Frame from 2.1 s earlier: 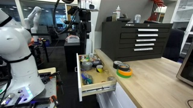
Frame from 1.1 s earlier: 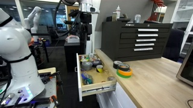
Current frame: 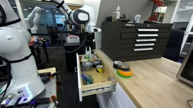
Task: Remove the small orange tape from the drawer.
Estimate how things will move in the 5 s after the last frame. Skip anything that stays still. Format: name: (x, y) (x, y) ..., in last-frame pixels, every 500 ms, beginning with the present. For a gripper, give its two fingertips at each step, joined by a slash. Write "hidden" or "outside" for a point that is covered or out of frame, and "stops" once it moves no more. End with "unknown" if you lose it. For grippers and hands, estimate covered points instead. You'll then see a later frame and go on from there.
gripper: (93, 54)/(89, 51) (91, 61)/(87, 57) (94, 67)/(90, 64) (96, 73)/(93, 68) (97, 73)/(93, 68) (98, 76)/(93, 71) (101, 79)/(96, 75) (102, 83)/(98, 78) (104, 82)/(99, 77) (104, 83)/(99, 78) (104, 83)/(100, 79)

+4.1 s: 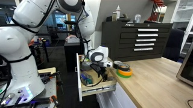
small orange tape roll: (103, 83) (103, 83) (103, 83) (103, 83) (103, 79) (102, 73) (105, 67) (110, 61) (115, 55) (123, 56) (129, 59)
gripper: (104, 82)/(99, 78) (104, 83)/(99, 78) (104, 83)/(101, 79) (103, 83)/(102, 82) (103, 79)/(102, 79) (101, 73)/(100, 72) (103, 66)/(102, 65) (107, 58)/(106, 58) (114, 54)/(113, 54) (122, 56)/(121, 55) (129, 59)/(128, 59)

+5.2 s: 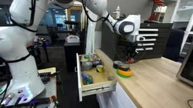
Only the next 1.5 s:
small orange tape roll: (131, 61) (130, 67) (130, 69) (130, 69)
gripper: (130, 61)/(129, 61) (131, 65)/(127, 64) (132, 65)/(124, 62) (132, 58)/(122, 55)

